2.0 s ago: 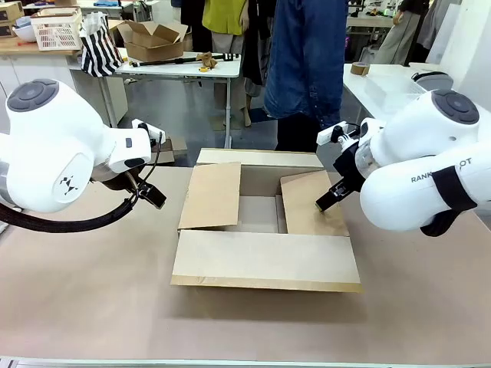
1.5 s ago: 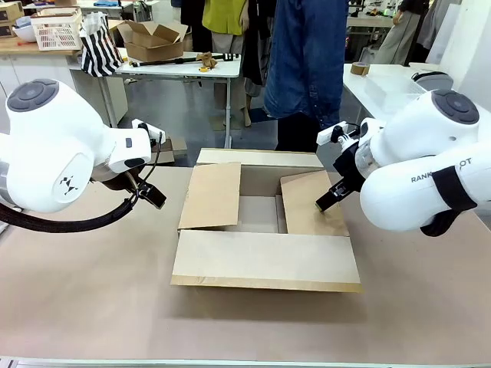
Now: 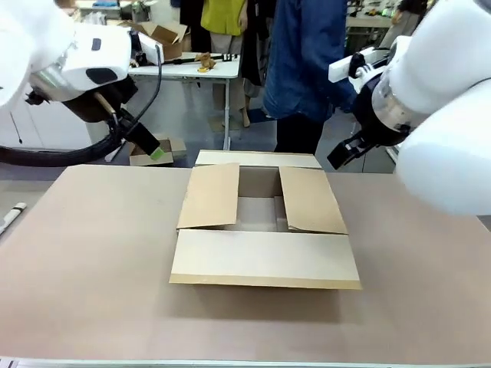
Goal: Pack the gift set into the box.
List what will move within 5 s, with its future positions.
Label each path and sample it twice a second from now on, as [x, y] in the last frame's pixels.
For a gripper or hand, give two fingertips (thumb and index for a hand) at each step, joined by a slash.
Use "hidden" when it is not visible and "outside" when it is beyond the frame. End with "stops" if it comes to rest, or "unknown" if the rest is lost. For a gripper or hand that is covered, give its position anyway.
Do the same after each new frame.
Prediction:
white digital clock: hidden [420, 114] [420, 114] [412, 98] [405, 89] [400, 91] [397, 97] [397, 97] hidden hidden hidden
hand on the left: outside [428, 110]/[442, 113] [428, 110]/[440, 114] [419, 93]/[433, 97] [412, 84]/[424, 88] [406, 86]/[417, 89] [402, 92]/[410, 95] [403, 88]/[412, 91] [413, 82]/[420, 84] [428, 92]/[436, 94] [440, 97]/[447, 98]
robot's left gripper: [159, 154]/[132, 131] [154, 152]/[149, 142] [94, 75]/[100, 108] [95, 78]/[96, 113] [89, 81]/[92, 115] [206, 101]/[173, 113] [234, 134]/[197, 134] [234, 134]/[197, 134] [234, 144]/[197, 139] [247, 173]/[208, 159] [265, 209]/[228, 192]
robot's right gripper: [376, 144]/[339, 163] [393, 125]/[361, 104] [434, 86]/[448, 34] [354, 174]/[373, 136] [383, 146]/[406, 107] [378, 148]/[399, 109] stops

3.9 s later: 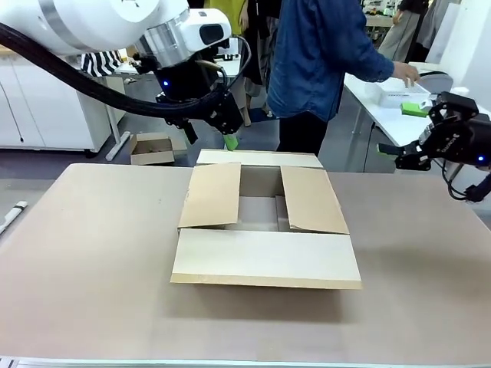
yellow and black highlighter: [438, 101] [438, 101] [438, 101] [432, 87] [422, 77] [401, 84] [391, 90] hidden hidden hidden hidden
hand on the left: [410, 80]/[417, 82] [425, 90]/[433, 92] [440, 100]/[448, 101] [437, 86]/[444, 87] [429, 76]/[435, 77] [404, 82]/[409, 85] [393, 88]/[398, 91] [392, 90]/[397, 93] [390, 88]/[395, 92] [397, 79]/[392, 86] [416, 69]/[413, 76]
robot's left gripper: [234, 147]/[197, 140] [239, 154]/[200, 145] [264, 209]/[226, 192] [259, 204]/[221, 190] [245, 201]/[209, 187] [230, 208]/[198, 191] [230, 194]/[197, 177] [215, 166]/[179, 150] [185, 155]/[145, 147] [180, 160]/[142, 163] [156, 166]/[124, 180]

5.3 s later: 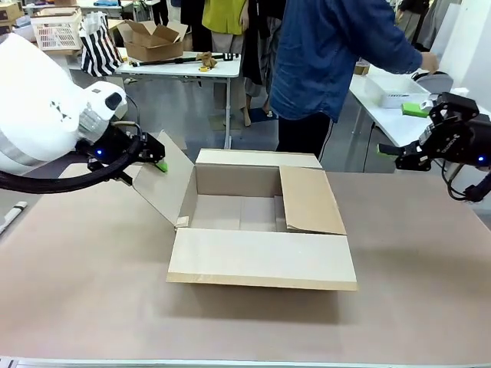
hand on the left: [433, 67]/[432, 74] [438, 87]/[444, 91] outside outside outside outside outside [394, 85]/[399, 88] outside outside outside
robot's right gripper: [379, 148]/[401, 109] [339, 152]/[341, 121] [282, 166]/[267, 145] [278, 158]/[248, 147] [321, 164]/[281, 168] [313, 152]/[273, 156] [324, 186]/[287, 190] [308, 186]/[274, 197] [314, 173]/[284, 193] [326, 157]/[297, 179] [357, 138]/[322, 159]

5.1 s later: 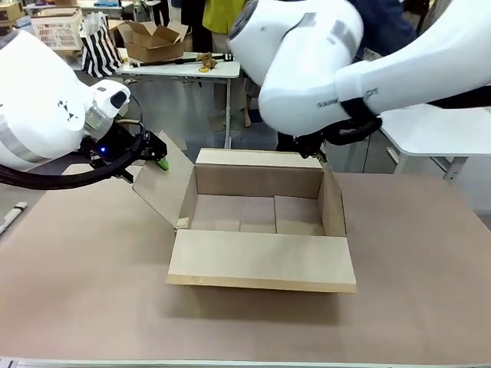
gray and black zipper pouch: hidden hidden hidden hidden [393, 68] [391, 71] [388, 76] [389, 82] stops
hand on the left: outside outside outside outside [400, 61]/[405, 63] [398, 63]/[403, 66] [395, 68]/[400, 71] [392, 75]/[398, 78] [393, 75]/[399, 78] [389, 72]/[393, 76] [366, 96]/[365, 101]
robot's right gripper: [364, 138]/[327, 157] [369, 145]/[329, 161] [373, 156]/[332, 164] [407, 173]/[364, 167] stops

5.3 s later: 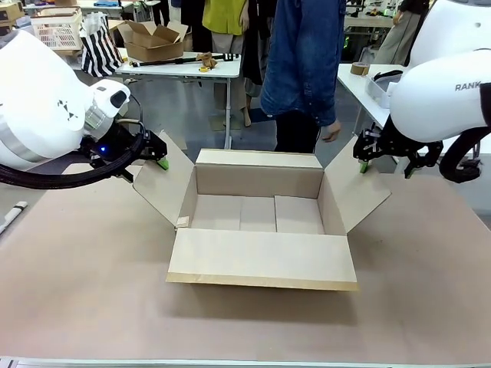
white plastic basket: [397, 91] [397, 91] [397, 91] [397, 91] [397, 91] [397, 91] [397, 91] [391, 85] [383, 76] [369, 72] [330, 81]
gray and black zipper pouch: [392, 83] [392, 83] [392, 83] [392, 83] [392, 83] [392, 83] [392, 83] [390, 75] [388, 66] [380, 61] [348, 72]
hand on the left: [337, 135]/[329, 142] [331, 140]/[322, 146] [335, 143]/[325, 149] [334, 142]/[325, 147] [346, 132]/[337, 138] [389, 91]/[391, 96] outside outside outside [357, 69]/[352, 75] [297, 72]/[291, 79]
hand on the right: outside outside outside outside outside [374, 58]/[379, 61] outside outside outside [381, 49]/[390, 50] [359, 61]/[369, 65]

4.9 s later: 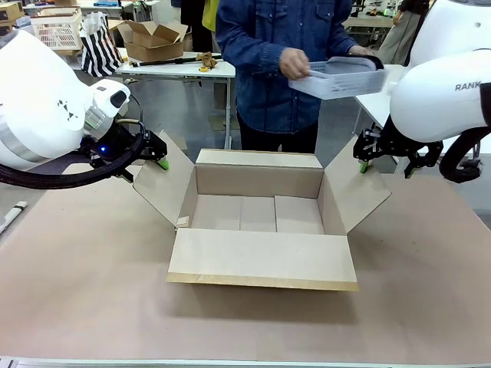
white plastic basket: [338, 79] [300, 91] [276, 108] [260, 145] [259, 184] [259, 205] [259, 210] stops
white digital clock: [317, 80] [268, 88] [244, 103] [225, 140] [221, 177] [223, 202] [223, 209] stops
yellow and black highlighter: hidden hidden hidden [246, 148] [242, 185] [243, 207] [243, 214] stops
white marker with black cap: hidden hidden hidden [257, 149] [254, 185] [254, 208] [255, 215] stops
gray and black zipper pouch: [355, 69] [322, 84] [306, 99] [293, 135] [291, 175] [290, 199] [290, 205] stops
hand on the left: [309, 72]/[303, 78] [254, 74]/[249, 82] [226, 85]/[217, 93] [203, 120]/[193, 130] [201, 161]/[189, 173] [203, 187]/[191, 199] [210, 181]/[197, 195] [221, 158]/[208, 171] [225, 151]/[216, 157] outside outside
hand on the right: [363, 57]/[374, 59] [344, 76]/[353, 84] [332, 92]/[340, 103] [320, 126]/[331, 135] [316, 165]/[327, 175] [312, 188]/[324, 200] [305, 180]/[319, 196] [306, 163]/[318, 177] [323, 161]/[328, 166] [323, 157]/[328, 162] [324, 153]/[328, 159]

